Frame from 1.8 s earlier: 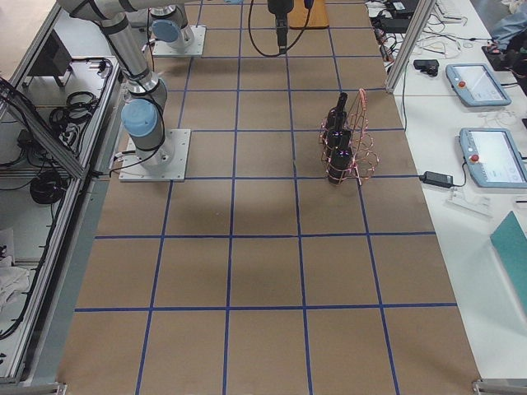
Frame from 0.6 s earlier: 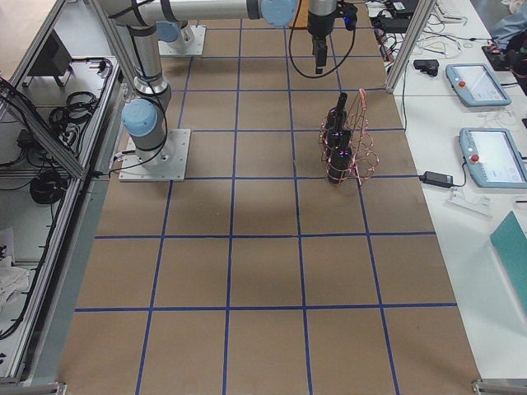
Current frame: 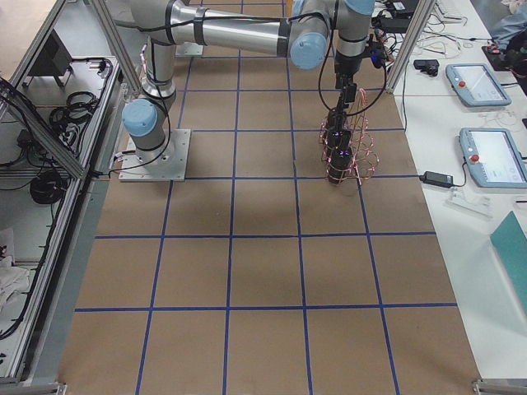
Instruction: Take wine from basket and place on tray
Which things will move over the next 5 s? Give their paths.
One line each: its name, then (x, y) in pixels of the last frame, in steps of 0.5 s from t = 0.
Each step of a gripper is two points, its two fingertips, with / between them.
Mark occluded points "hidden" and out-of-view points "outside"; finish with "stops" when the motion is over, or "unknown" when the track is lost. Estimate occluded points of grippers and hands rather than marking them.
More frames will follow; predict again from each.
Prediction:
dark wine bottle: (336, 139) (336, 139) (336, 139) (336, 139) (336, 139) (336, 139) (336, 139) (336, 132) (332, 119) (309, 109) (286, 99)
robot's right gripper: (339, 88)/(344, 106) (338, 107)/(343, 124) (338, 115)/(342, 128) (344, 119)/(344, 122) (343, 112)/(344, 113) (340, 112)/(344, 122) (335, 120)/(338, 128) (335, 120)/(337, 127) (332, 97)/(335, 103) (309, 80)/(310, 86) (288, 77)/(288, 83)

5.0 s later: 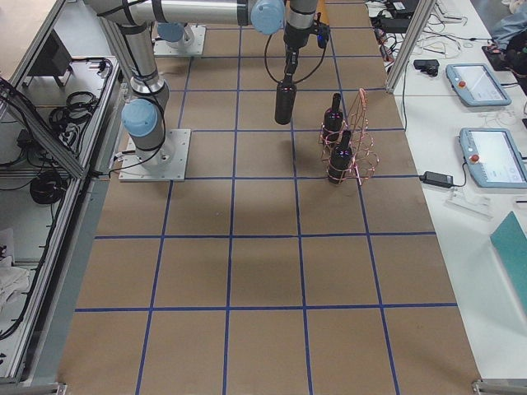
dark wine bottle: (285, 98) (278, 71) (272, 52) (271, 46) (269, 41) stops
robot's right gripper: (287, 75)/(287, 81) (276, 44)/(275, 48) (271, 26)/(269, 30) (266, 17)/(264, 21) (267, 16)/(265, 20) (268, 17)/(266, 21) (270, 18)/(267, 21) (270, 18)/(267, 22) (270, 19)/(267, 23) (271, 14)/(264, 24) (277, 10)/(269, 22)

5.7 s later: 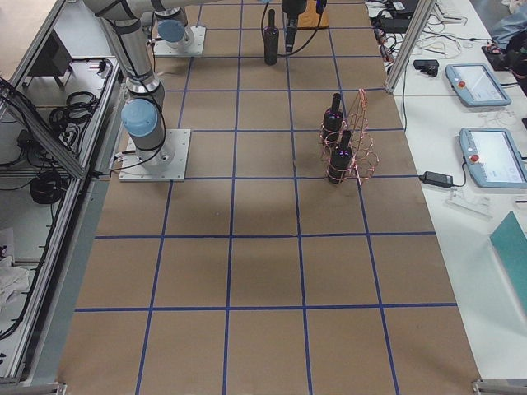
robot's left gripper: outside outside/(273, 4) (272, 4)/(272, 14) (272, 11)/(271, 20) (271, 15)/(271, 21) (271, 17)/(271, 22) (272, 17)/(272, 22) (272, 18)/(272, 21) (282, 4)/(282, 8) outside outside
robot's right gripper: (291, 33)/(289, 50) (293, 39)/(294, 57) (291, 44)/(292, 62) stops

